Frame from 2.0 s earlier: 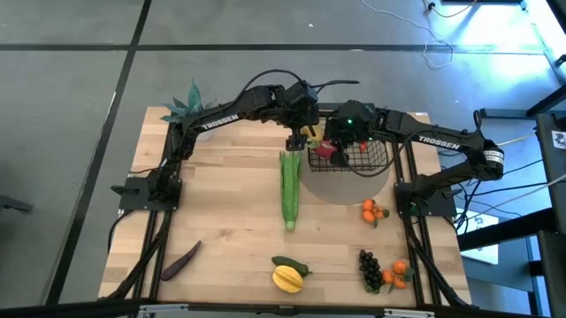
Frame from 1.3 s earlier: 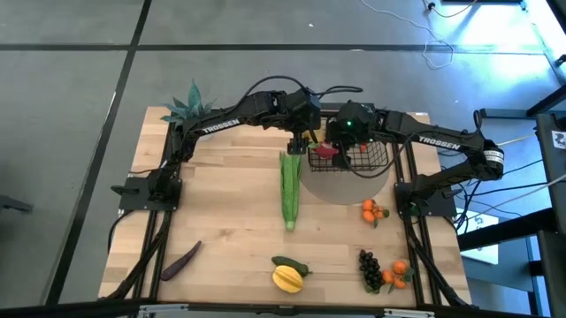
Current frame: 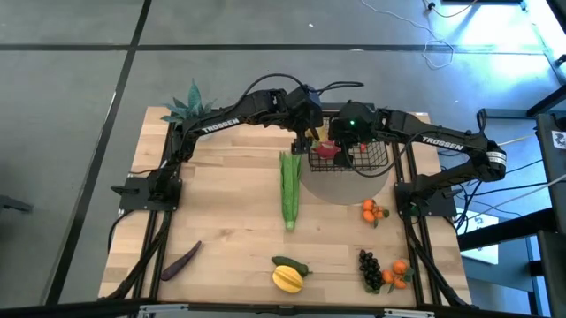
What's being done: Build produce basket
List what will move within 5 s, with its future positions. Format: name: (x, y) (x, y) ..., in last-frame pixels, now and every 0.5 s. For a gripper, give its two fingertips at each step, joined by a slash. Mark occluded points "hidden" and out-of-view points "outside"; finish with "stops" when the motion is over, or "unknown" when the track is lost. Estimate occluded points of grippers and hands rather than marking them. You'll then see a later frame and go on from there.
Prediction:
yellow pear: (317, 133) (317, 134) (318, 133) (318, 132) (318, 132) (318, 133) (319, 133) (321, 134) (327, 128) (341, 129) (349, 136)
robot's left gripper: (315, 118)/(315, 139) (314, 119)/(315, 140) (315, 114)/(317, 135) (316, 115)/(317, 136) (314, 117)/(315, 138) (309, 125)/(307, 146) (305, 126)/(304, 147) (303, 129)/(304, 148) (312, 131)/(312, 150) (306, 116)/(308, 136) (302, 109)/(306, 130)
robot's right gripper: (329, 139)/(329, 138) (327, 143)/(329, 135) (325, 143)/(327, 133) (323, 139)/(324, 133) (325, 137)/(325, 137) (326, 139)/(326, 139) (326, 139)/(326, 138) (328, 139)/(328, 139) (339, 132)/(339, 132) (361, 135)/(361, 135) (364, 146)/(364, 146)

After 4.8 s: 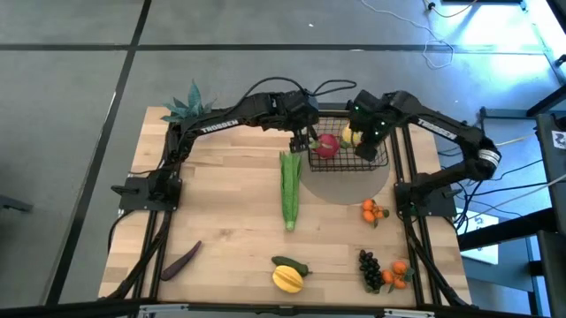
robot's left gripper: (304, 113)/(308, 134) (301, 108)/(305, 129) (300, 109)/(305, 130) (300, 109)/(305, 130) (287, 113)/(294, 132) (267, 133)/(283, 145) (267, 156)/(282, 169) (269, 187)/(278, 207) (271, 205)/(281, 225) (291, 241)/(295, 264) (295, 271)/(293, 295)
robot's right gripper: (364, 144)/(364, 144) (360, 146)/(360, 146) (359, 148)/(360, 146) (357, 147)/(360, 141) (359, 136)/(363, 130) (359, 135)/(361, 128) (370, 161)/(370, 153) (371, 177)/(369, 169) (370, 178)/(367, 169) (373, 180)/(369, 171) (374, 181)/(370, 172)

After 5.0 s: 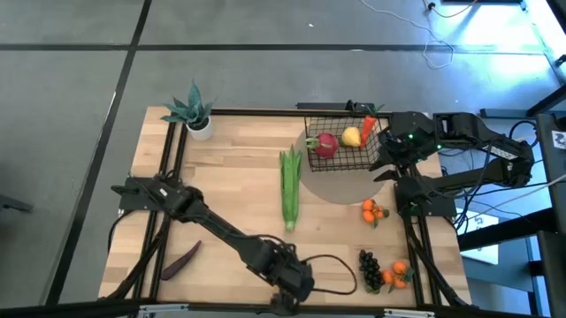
yellow starfruit: hidden hidden hidden hidden (288, 282) (297, 272) (318, 194) (330, 178) (341, 163) (353, 147) (349, 147)
robot's left gripper: (295, 271)/(293, 295) (291, 270)/(289, 292) (291, 269)/(289, 287) (287, 271)/(286, 284) (288, 281)/(288, 282) (297, 272)/(297, 273) (313, 204)/(313, 204) (334, 139)/(334, 139) (342, 140)/(343, 140) (349, 148)/(349, 148) (345, 145)/(345, 145)
robot's right gripper: (374, 181)/(370, 172) (374, 181)/(371, 172) (374, 181)/(371, 172) (374, 181)/(371, 172) (374, 181)/(371, 172) (375, 181)/(371, 172) (374, 164)/(372, 154) (370, 153)/(371, 143) (371, 132)/(375, 123) stops

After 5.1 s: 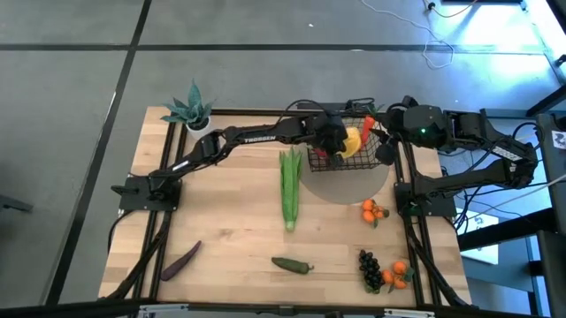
robot's left gripper: (343, 147)/(343, 147) (342, 148)/(343, 149) (342, 148)/(343, 153) (343, 142)/(344, 147) (313, 162)/(316, 166) (277, 204)/(282, 208) (249, 244)/(253, 247) (217, 257)/(222, 261) (196, 248)/(200, 250) (192, 242)/(197, 245) (193, 241)/(197, 244)
robot's right gripper: (369, 130)/(374, 121) (369, 129)/(374, 120) (369, 129)/(374, 120) (370, 130)/(374, 121) (367, 149)/(367, 139) (370, 172)/(366, 162) (369, 174)/(364, 164) (356, 172)/(352, 161) (354, 179)/(349, 169) stops

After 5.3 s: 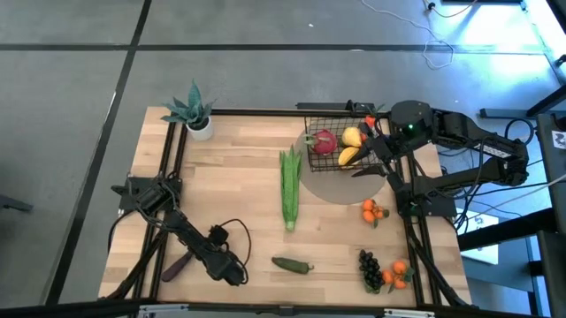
purple eggplant: (180, 263) (195, 262) (209, 261) hidden hidden hidden hidden hidden hidden (341, 127) (342, 127)
robot's left gripper: (192, 240)/(195, 243) (195, 242)/(196, 243) (223, 242)/(224, 242) (262, 205)/(262, 205) (316, 144)/(316, 144) (348, 110)/(348, 110) (357, 107)/(357, 107) (355, 107)/(355, 107) (350, 112)/(350, 112) (346, 112)/(347, 113) (344, 111)/(346, 114)
robot's right gripper: (352, 176)/(347, 166) (352, 176)/(347, 166) (353, 177)/(348, 167) (361, 166)/(358, 155) (362, 158)/(361, 147) (365, 160)/(364, 150) (365, 137)/(369, 128) stops

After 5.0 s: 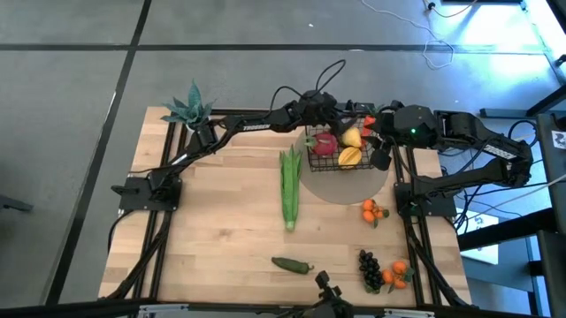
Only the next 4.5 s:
robot's left gripper: (344, 111)/(346, 114) (344, 106)/(346, 110) (310, 125)/(313, 129) (298, 140)/(300, 144) (294, 144)/(296, 148) (293, 143)/(296, 147) (296, 155)/(298, 159) (297, 173)/(299, 178) stops
robot's right gripper: (361, 138)/(365, 129) (362, 138)/(365, 129) (365, 159)/(366, 150) (384, 183)/(389, 178) (384, 207)/(389, 202) (387, 227)/(391, 223) (380, 249)/(386, 245) (369, 266)/(376, 262) (367, 267)/(373, 262) (370, 263)/(370, 263)

